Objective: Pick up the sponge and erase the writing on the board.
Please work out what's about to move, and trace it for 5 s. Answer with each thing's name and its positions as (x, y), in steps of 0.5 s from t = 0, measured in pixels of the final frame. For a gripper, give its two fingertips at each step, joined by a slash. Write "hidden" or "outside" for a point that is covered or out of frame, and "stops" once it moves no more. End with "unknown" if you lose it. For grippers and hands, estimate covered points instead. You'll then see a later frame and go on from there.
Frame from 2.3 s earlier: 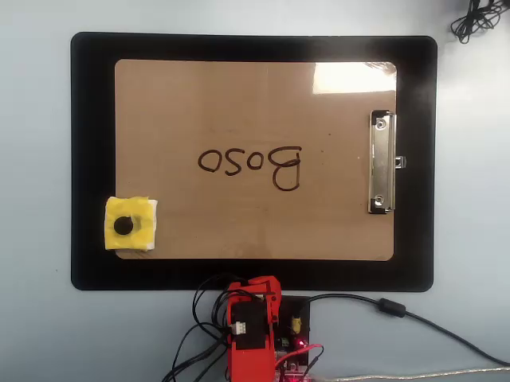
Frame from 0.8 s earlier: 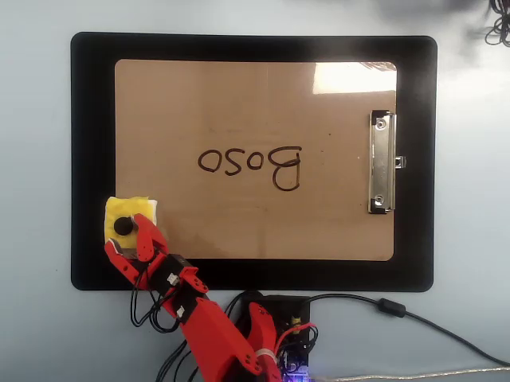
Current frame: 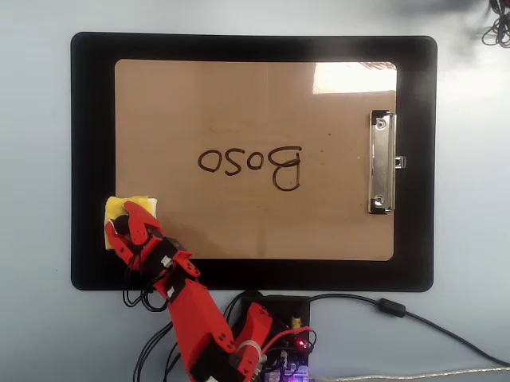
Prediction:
yellow sponge with black knob: (131, 223) (152, 222) (265, 212) (296, 207) (302, 138) (284, 206) (300, 184) (293, 181) (285, 179) (277, 176) (280, 173)
red robot gripper: (109, 223)/(126, 203) (131, 210)/(144, 199) (261, 190)/(273, 192) (299, 184)/(310, 188) (303, 116)/(313, 120) (285, 185)/(296, 189) (303, 163)/(313, 168) (294, 161)/(304, 165) (284, 159)/(296, 162) (275, 157)/(287, 159) (278, 154)/(290, 157)

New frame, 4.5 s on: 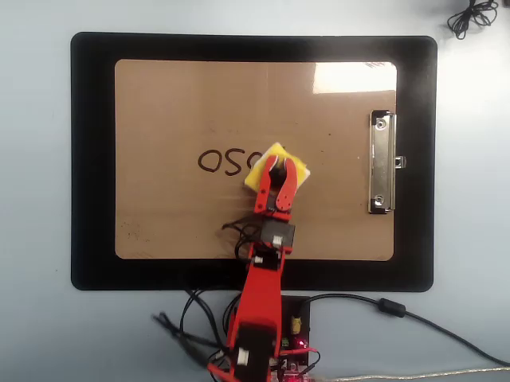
yellow sponge with black knob: (277, 176) (280, 173) (282, 163) (280, 140) (255, 182) (248, 164) (242, 145) (227, 154) (228, 193) (214, 150) (194, 142)
red robot gripper: (275, 157)/(287, 159) (278, 154)/(290, 157) (281, 142)/(292, 145) (278, 119)/(288, 121) (250, 160)/(262, 161) (243, 142)/(255, 143) (237, 124)/(248, 124) (218, 134)/(230, 133) (219, 174)/(231, 172) (204, 131)/(216, 129) (182, 124)/(194, 120)

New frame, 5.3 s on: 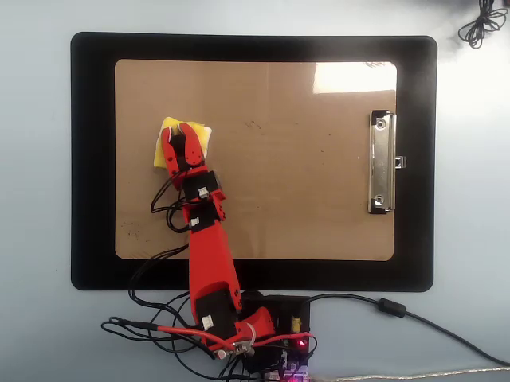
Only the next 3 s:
yellow sponge with black knob: (182, 146) (141, 217) (135, 225) (138, 225) stops
red robot gripper: (168, 128)/(180, 124) (123, 200)/(137, 193) (116, 209)/(129, 202) (111, 210)/(137, 197) (150, 236)/(184, 223) (250, 284)/(260, 283) (251, 287)/(261, 285)

